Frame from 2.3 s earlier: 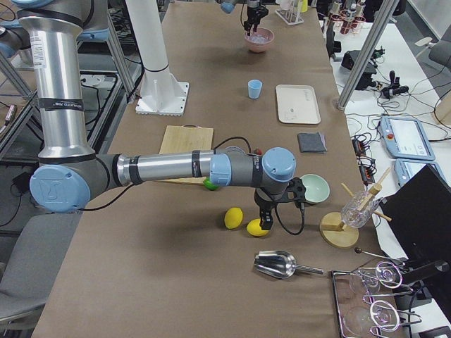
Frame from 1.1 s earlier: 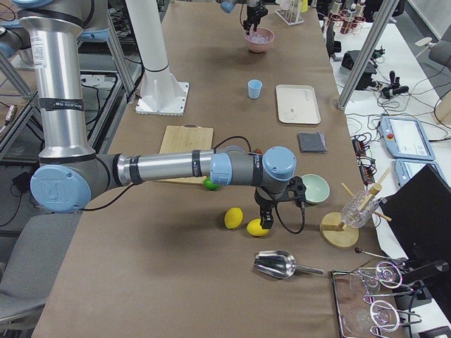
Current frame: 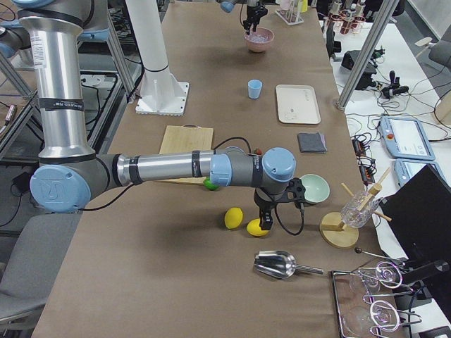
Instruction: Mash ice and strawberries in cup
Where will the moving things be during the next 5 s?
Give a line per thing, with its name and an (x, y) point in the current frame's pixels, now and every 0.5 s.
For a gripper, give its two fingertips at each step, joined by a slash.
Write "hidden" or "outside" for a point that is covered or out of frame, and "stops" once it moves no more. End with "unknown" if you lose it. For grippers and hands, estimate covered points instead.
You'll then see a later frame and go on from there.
clear ice cube: (252, 35) (255, 30) (258, 26) (260, 26) (261, 38) (261, 50) (260, 60) (259, 70) (258, 80) hidden hidden
robot's left gripper: (254, 34)/(248, 37) (252, 36)/(249, 37) (254, 34)/(251, 35) (265, 25)/(262, 27) (273, 27)/(271, 29) (264, 50)/(263, 51) (257, 72)/(256, 73) (261, 81)/(260, 82) (259, 84)/(258, 86) (258, 84)/(257, 86) (260, 72)/(257, 77)

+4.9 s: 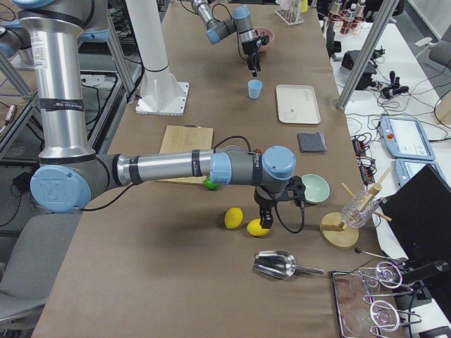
red strawberry: (258, 152) (258, 152) (258, 152) (258, 152) (258, 152) (258, 152) (258, 152) (258, 152) (259, 151) (262, 145) (271, 123)
robot's left gripper: (259, 74)/(255, 80) (268, 54)/(265, 59) (274, 31)/(269, 37) (275, 19)/(271, 24) (275, 18)/(271, 23) stops
robot's right gripper: (260, 199)/(263, 223) (271, 182)/(276, 204) (279, 153)/(284, 172) (272, 142)/(276, 158) (261, 141)/(264, 156) (258, 143)/(261, 158) (256, 145)/(260, 158) (256, 147)/(259, 157) (257, 148)/(259, 157) (261, 146)/(262, 151) (272, 129)/(274, 134)

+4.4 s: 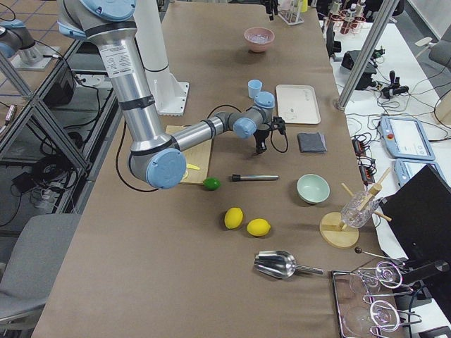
red strawberry: (259, 150) (269, 128) (276, 107) (264, 95) (252, 84) hidden hidden hidden hidden hidden hidden
robot's left gripper: (275, 18)/(271, 23) (276, 16)/(272, 22) (275, 6)/(273, 12) outside/(270, 3) outside/(270, 2) stops
robot's right gripper: (259, 148)/(260, 153) (270, 135)/(271, 140) (274, 104)/(277, 109) (260, 84)/(263, 88) (249, 80)/(252, 85) (250, 78)/(253, 82) (253, 80)/(255, 84) (253, 79)/(256, 83) (253, 77)/(257, 84) (257, 73)/(262, 85) (273, 90)/(276, 103)

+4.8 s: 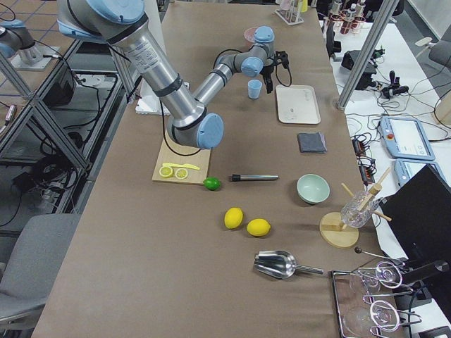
steel muddler with black tip: (255, 177) (255, 177) (255, 177) (255, 177) (255, 177) (255, 177) (256, 177) (256, 176) (258, 173) (263, 150) (268, 127)
robot's right gripper: (265, 80)/(269, 93) (281, 111)/(283, 125) (281, 150)/(283, 166) (282, 165)/(284, 181) (274, 166)/(277, 182) (271, 168)/(273, 184) (270, 169)/(272, 184) (268, 173)/(270, 184) (272, 173)/(273, 177) (285, 159)/(286, 164) (288, 127)/(289, 132)

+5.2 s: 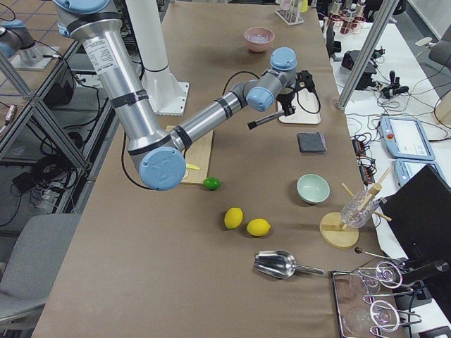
steel muddler with black tip: (270, 118) (266, 96) (263, 74) (258, 57) (252, 44) (257, 48) (263, 53) (262, 57) (260, 61) stops
robot's left gripper: outside/(262, 2) outside outside outside outside outside outside outside outside stops
robot's right gripper: (285, 110)/(287, 115) (279, 83)/(282, 87) (276, 61)/(280, 64) (264, 37)/(268, 40) (257, 28)/(261, 32) (265, 32)/(269, 35) (267, 39)/(270, 41) (265, 46)/(268, 48) (264, 47)/(267, 50) stops

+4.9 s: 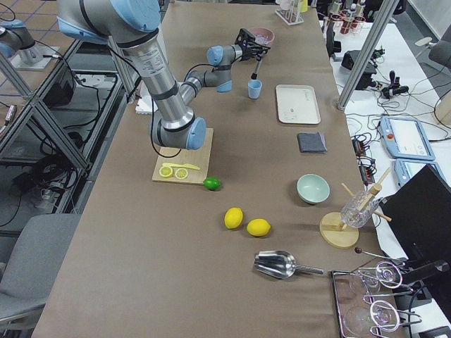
steel muddler with black tip: (259, 63) (258, 67) (258, 71) (257, 75) (259, 71) (261, 68) (263, 68) (262, 69) (261, 71) (259, 72) (257, 73)
robot's right gripper: (264, 49)/(267, 52) (265, 52)/(269, 55) (265, 58)/(268, 61) (264, 62)/(267, 65) (265, 59)/(268, 62) (269, 52)/(273, 55) (271, 53)/(274, 56) (270, 55)/(273, 58) (268, 58)/(271, 61) stops

